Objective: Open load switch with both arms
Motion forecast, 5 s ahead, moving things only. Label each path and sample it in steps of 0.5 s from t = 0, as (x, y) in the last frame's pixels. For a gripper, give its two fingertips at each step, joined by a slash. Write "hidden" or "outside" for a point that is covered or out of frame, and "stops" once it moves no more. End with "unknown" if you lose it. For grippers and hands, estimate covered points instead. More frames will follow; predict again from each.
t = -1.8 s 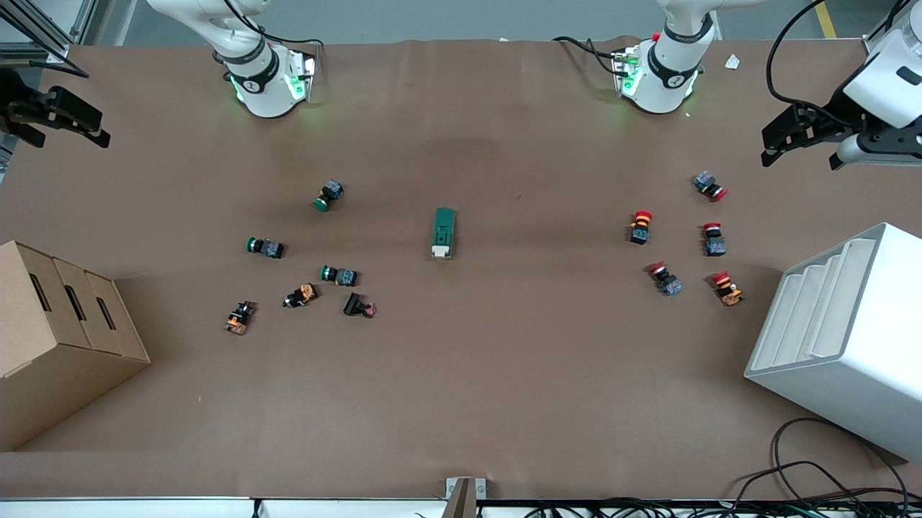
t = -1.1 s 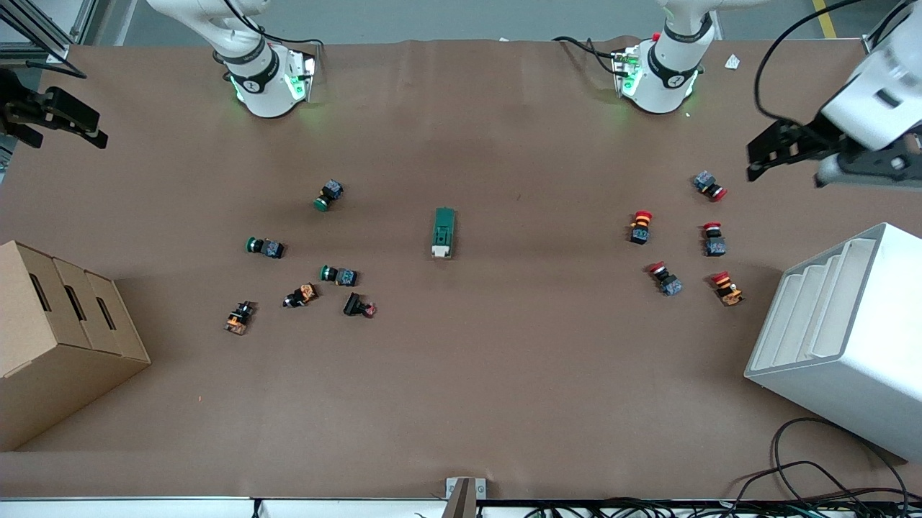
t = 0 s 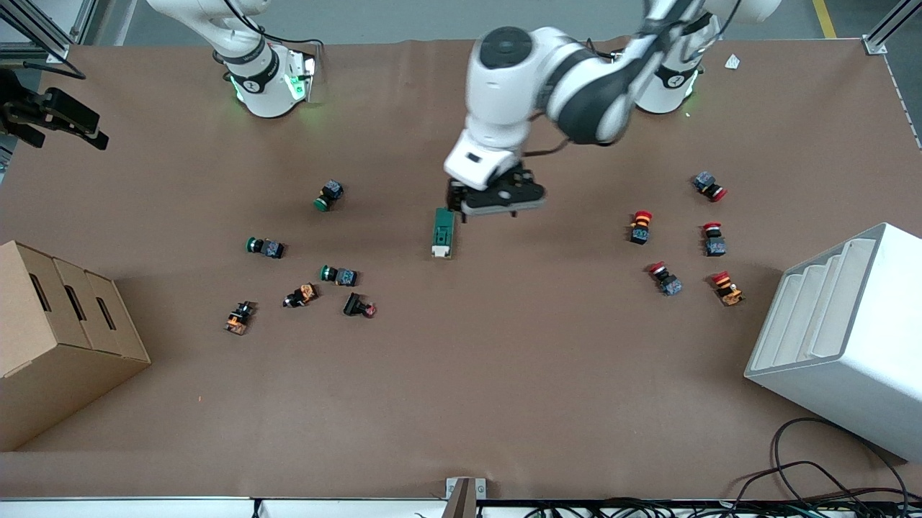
robot's left gripper: (463, 220)/(509, 214) (426, 211)/(464, 203) (419, 205)/(454, 200) (430, 211)/(464, 211) stops
robot's right gripper: (46, 144)/(106, 145) (61, 162)/(118, 164) (81, 191)/(134, 193) (165, 207)/(210, 227) (318, 217)/(346, 251) (395, 232)/(411, 269) (423, 237)/(434, 273) (439, 223)/(448, 258) (439, 214)/(449, 250) (430, 203)/(440, 239) (430, 189)/(442, 225)

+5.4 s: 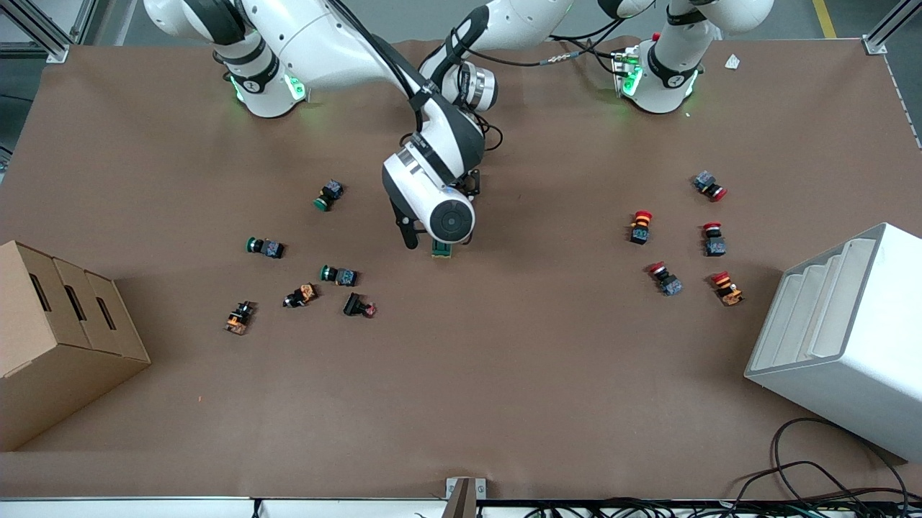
robot's left gripper: (430, 209)/(464, 212) (430, 209)/(464, 212) (430, 209)/(464, 212) (430, 209)/(464, 212) (430, 209)/(464, 212) (432, 210)/(466, 212) (432, 209)/(467, 208) (433, 209)/(469, 205) (432, 206)/(470, 199) (447, 212)/(490, 204) (527, 248)/(579, 238)
robot's right gripper: (432, 179)/(444, 215) (433, 178)/(445, 213) (433, 178)/(445, 213) (423, 193)/(438, 227) (360, 229)/(382, 266) (345, 229)/(371, 265) (324, 245)/(352, 281) (309, 254)/(337, 291) (228, 281)/(269, 302) (122, 290)/(176, 291) (63, 279)/(118, 280)

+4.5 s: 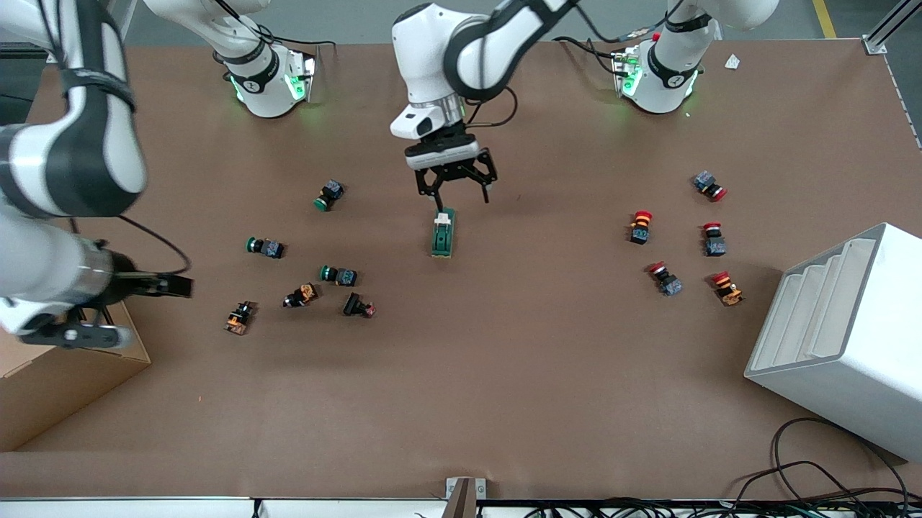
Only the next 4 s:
robot's left gripper: (443, 211)/(485, 203) (517, 244)/(568, 235) (632, 274)/(691, 266) (738, 255)/(805, 255) (789, 204)/(855, 208) (787, 174)/(853, 177) (764, 155)/(826, 159) (751, 152)/(814, 155) (760, 157)/(823, 160)
robot's right gripper: (134, 290)/(187, 292) (63, 279)/(118, 281) (71, 270)/(126, 269) (55, 238)/(113, 237) (61, 205)/(120, 204) (53, 173)/(113, 175) (33, 154)/(94, 155) stops

